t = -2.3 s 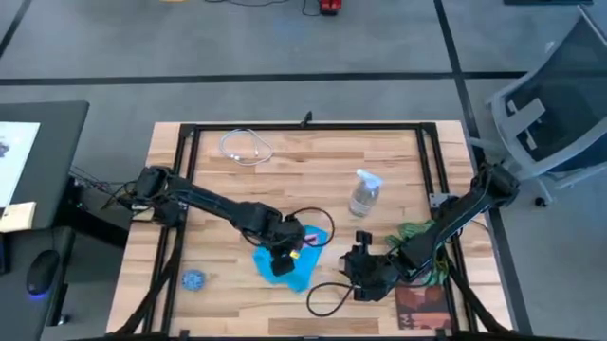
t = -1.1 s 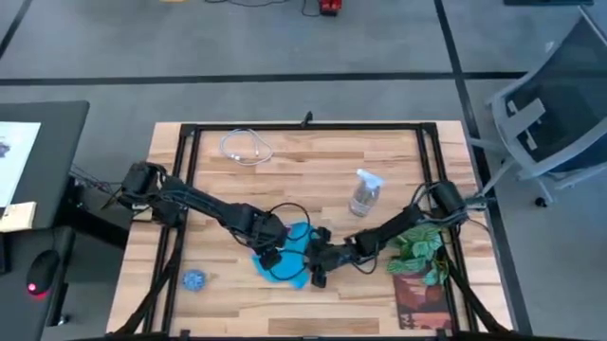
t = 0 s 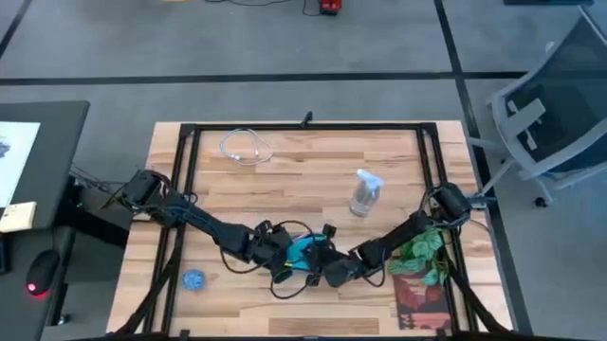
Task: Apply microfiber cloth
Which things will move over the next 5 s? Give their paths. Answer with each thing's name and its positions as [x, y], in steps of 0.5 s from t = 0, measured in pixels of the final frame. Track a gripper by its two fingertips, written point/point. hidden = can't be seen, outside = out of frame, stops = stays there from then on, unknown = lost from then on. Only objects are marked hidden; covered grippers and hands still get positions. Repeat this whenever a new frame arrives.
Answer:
blue microfiber cloth: [298, 254] [298, 260] [287, 268] [307, 258] [296, 263] [288, 265] [286, 268] stops
left gripper: [290, 254]/[287, 247] [291, 257]/[287, 251] [289, 260]/[285, 255] [288, 261]/[283, 255] [282, 261]/[279, 257] [282, 261]/[279, 257] [284, 259]/[281, 256] stops
right gripper: [303, 256]/[305, 249] [305, 258]/[308, 253] [306, 262]/[309, 258] [314, 259]/[316, 254] [303, 261]/[305, 257] [294, 259]/[296, 254] [292, 264]/[293, 259] [289, 269]/[290, 264] [294, 269]/[295, 264] [297, 268]/[298, 264] [292, 269]/[293, 265]

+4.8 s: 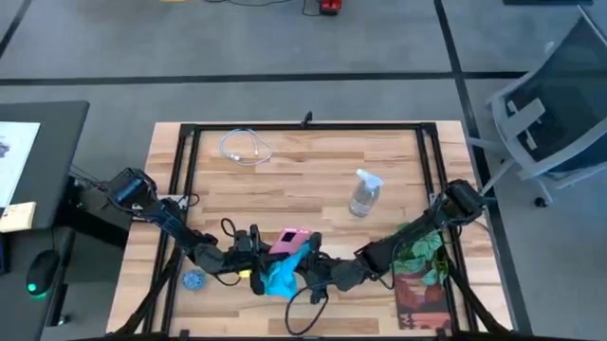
blue microfiber cloth: [284, 272] [286, 270] [288, 268] [288, 264] [287, 258] [285, 255] [289, 264] [307, 278] [297, 271] [300, 258] [312, 261]
right gripper: [292, 270]/[293, 265] [292, 269]/[293, 264] [292, 268]/[293, 263] [290, 263]/[292, 258] [288, 256]/[289, 251] [287, 253]/[288, 248] [297, 266]/[298, 261] [314, 278]/[317, 273] [302, 271]/[305, 266] [301, 260]/[304, 256] [311, 263]/[313, 257]

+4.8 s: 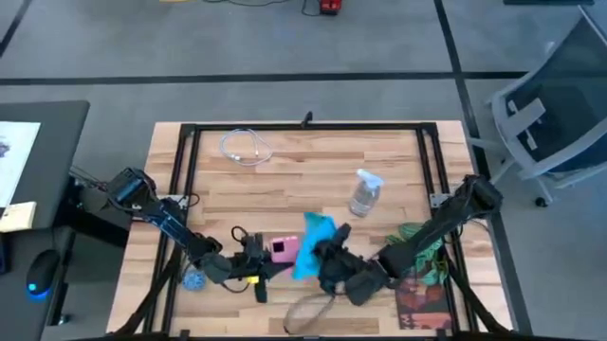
blue microfiber cloth: [314, 245] [308, 285] [287, 263] [283, 263] [284, 259] [285, 255] [285, 259] [289, 256] [288, 263] [286, 268] [295, 275]
right gripper: [311, 252]/[314, 247] [311, 278]/[312, 273] [289, 259]/[290, 255] [285, 261]/[286, 256] [286, 254]/[288, 249] [287, 247]/[290, 242] [288, 252]/[290, 248] [295, 254]/[297, 250] [292, 259]/[294, 255] [292, 264]/[294, 260] [302, 271]/[304, 265]

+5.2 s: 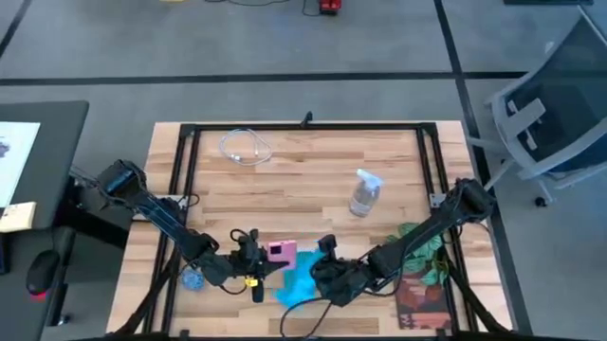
pink smartphone: [282, 256] [282, 257] [282, 259] [288, 274] [292, 279] [296, 274] [299, 263] [301, 252] [302, 250] [298, 248] [294, 246]
left gripper: [289, 263]/[285, 262] [288, 266]/[284, 265] [286, 269]/[283, 267] [289, 284]/[286, 281] [291, 291]/[288, 286] [285, 278]/[283, 268] [289, 262]/[286, 250] [301, 253]/[297, 242] [301, 252]/[298, 246] [296, 252]/[293, 247] [291, 251]/[288, 247]
right gripper: [308, 274]/[311, 268] [314, 275]/[323, 265] [321, 276]/[335, 261] [296, 270]/[313, 264] [285, 271]/[295, 267] [297, 268]/[301, 262] [306, 261]/[307, 254] [307, 253]/[306, 246] [307, 252]/[306, 245] [315, 261]/[314, 252] [323, 270]/[321, 258]

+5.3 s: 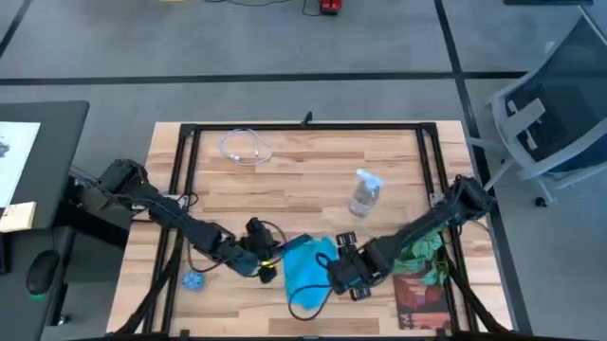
right gripper: [327, 276]/[325, 261] [320, 278]/[322, 261] [303, 268]/[304, 260] [312, 278]/[313, 272] [318, 280]/[320, 264] [307, 273]/[311, 262] [300, 269]/[302, 263] [299, 269]/[302, 264] [299, 270]/[302, 264] [299, 271]/[302, 266] [301, 274]/[304, 269]

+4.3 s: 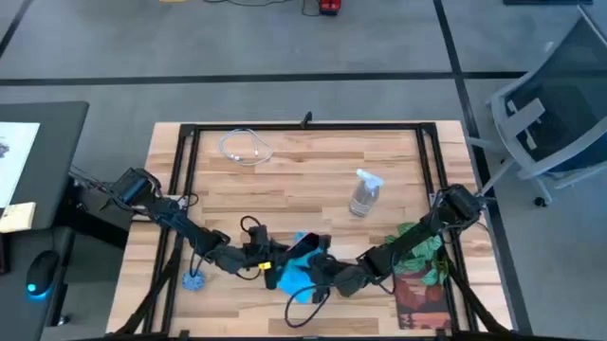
blue microfiber cloth: [300, 270] [299, 272] [299, 275] [302, 271] [307, 263] [308, 257] [311, 259] [316, 261] [310, 259] [307, 260] [319, 265]
right gripper: [299, 270]/[302, 264] [300, 273]/[304, 267] [302, 276]/[306, 271] [306, 271]/[309, 265] [311, 260]/[314, 255] [308, 252]/[311, 247] [308, 256]/[311, 251] [315, 260]/[318, 255] [309, 251]/[312, 246] [303, 254]/[305, 249] [322, 262]/[324, 258]

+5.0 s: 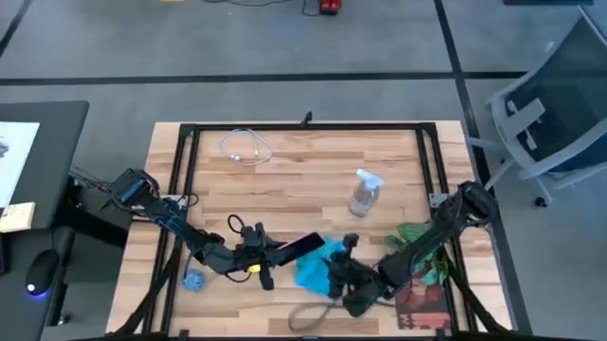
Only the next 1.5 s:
right gripper: [322, 262]/[324, 258] [318, 258]/[320, 254] [313, 254]/[316, 250] [311, 252]/[314, 247]

